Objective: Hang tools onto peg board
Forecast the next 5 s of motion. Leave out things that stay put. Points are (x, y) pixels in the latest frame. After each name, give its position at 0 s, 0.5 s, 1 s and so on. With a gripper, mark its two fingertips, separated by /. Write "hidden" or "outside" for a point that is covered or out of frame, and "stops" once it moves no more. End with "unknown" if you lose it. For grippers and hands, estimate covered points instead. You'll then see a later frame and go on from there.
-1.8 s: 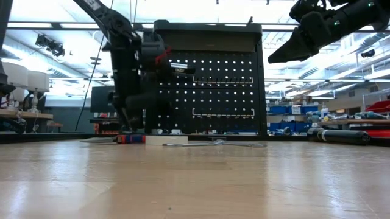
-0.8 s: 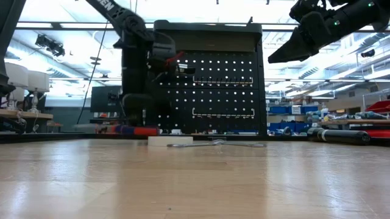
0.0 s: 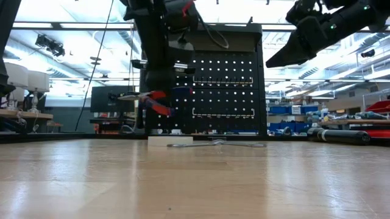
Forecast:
red and blue handled pliers: (157, 100) (169, 90) (186, 71) (191, 62) (191, 63) (196, 63) (202, 64) (206, 67) (210, 69) (209, 54) (190, 2)
robot's left gripper: (169, 92)/(169, 93) (179, 78)/(178, 79) (196, 59)/(196, 60) (199, 47)/(199, 49) (200, 48)/(200, 50) (204, 49)/(204, 51) (213, 52)/(212, 54) (212, 52)/(212, 55) (205, 43)/(206, 53) (188, 53)/(193, 62) (177, 68)/(186, 74)
robot's right gripper: (267, 65)/(267, 67) (256, 67)/(254, 70) (240, 49)/(241, 54) (226, 41)/(229, 46) (221, 46)/(224, 44) (224, 53)/(226, 44) (225, 53)/(226, 42) (225, 49)/(226, 45) (229, 55)/(230, 51) (226, 32)/(228, 30) outside

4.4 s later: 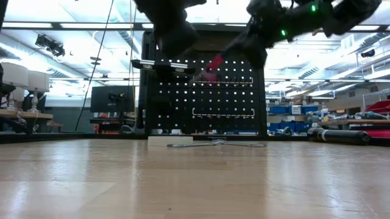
red and blue handled pliers: (213, 64) (194, 12) (202, 4) (211, 15) (209, 28) (210, 34) stops
robot's left gripper: (192, 50)/(196, 58) (180, 67)/(188, 73) (173, 73)/(183, 77) (175, 71)/(185, 76) (175, 71)/(185, 76) (176, 72)/(186, 77) (176, 72)/(186, 77) (177, 74)/(187, 78) (182, 104)/(186, 105) (173, 120)/(174, 124) (172, 128)/(168, 133)
robot's right gripper: (230, 45)/(231, 42) outside outside outside (214, 11)/(217, 10) (215, 16)/(219, 15) (212, 12)/(219, 11) outside (249, 46)/(249, 46) (246, 70)/(246, 71) (249, 72)/(247, 73)

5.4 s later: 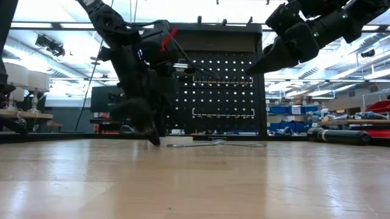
masking tape roll: (171, 141) (161, 119) (152, 97) (160, 96) (159, 97) (158, 99) (158, 103) (159, 106) (160, 108) stops
robot's left gripper: (163, 139)/(157, 145) (159, 140)/(158, 141) (147, 108)/(146, 109) (159, 107)/(159, 108) (156, 107)/(156, 108) (154, 110)/(154, 111) (156, 113)/(155, 114) (154, 117)/(154, 119) (155, 115)/(152, 124) (154, 109)/(153, 118) (178, 106)/(179, 117)

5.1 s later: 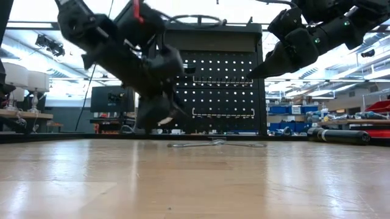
robot's left gripper: (184, 107)/(185, 117) (179, 127)/(183, 128) (203, 109)/(210, 108) (212, 123)/(219, 123) (212, 125)/(219, 126) (213, 128)/(220, 128) (214, 137)/(221, 137) (214, 144)/(221, 145) (214, 145)/(216, 146) (216, 142)/(216, 142) (225, 132)/(225, 132)

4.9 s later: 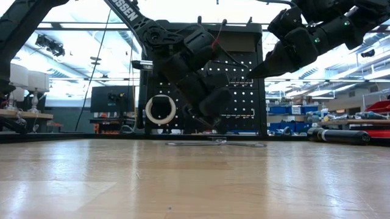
robot's left gripper: (224, 132)/(224, 132) (225, 143)/(225, 143) (225, 144)/(225, 144) (220, 139)/(220, 139) (222, 132)/(222, 132) (203, 143)/(203, 143) (180, 145)/(180, 145) (173, 129)/(173, 129) (177, 125)/(177, 125) (175, 132)/(175, 132) (171, 138)/(171, 138)
robot's right gripper: (251, 75)/(248, 77) (251, 74)/(248, 77) (251, 75)/(248, 78) (256, 79)/(250, 80) (255, 78)/(250, 80) (255, 77)/(249, 79) (255, 78)/(249, 79) (255, 77)/(249, 79) (251, 71)/(247, 74) (220, 95)/(220, 97) (212, 114)/(212, 114)

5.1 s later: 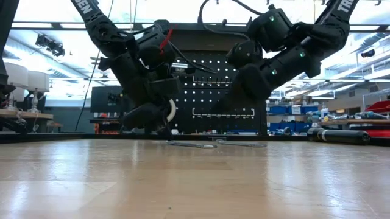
silver wrench: (191, 145) (194, 145) (196, 145) (200, 141) (202, 141) (202, 140) (202, 140) (204, 139) (205, 140) (203, 140) (201, 140)
robot's left gripper: (171, 139)/(171, 139) (168, 142)/(168, 142) (172, 140)/(172, 140) (174, 142)/(174, 142) (176, 142)/(176, 142) (178, 144)/(178, 144) (178, 144)/(178, 144) (179, 144)/(179, 144) (179, 144)/(179, 144) (184, 141)/(184, 141) (175, 147)/(175, 147)
robot's right gripper: (210, 111)/(211, 112) (206, 105)/(206, 105) (210, 112)/(208, 109) (220, 127)/(219, 124) (225, 133)/(223, 128) (231, 139)/(226, 128) (229, 135)/(224, 127) (225, 132)/(222, 129) (233, 140)/(228, 136) (233, 140)/(229, 137) (225, 131)/(222, 130)

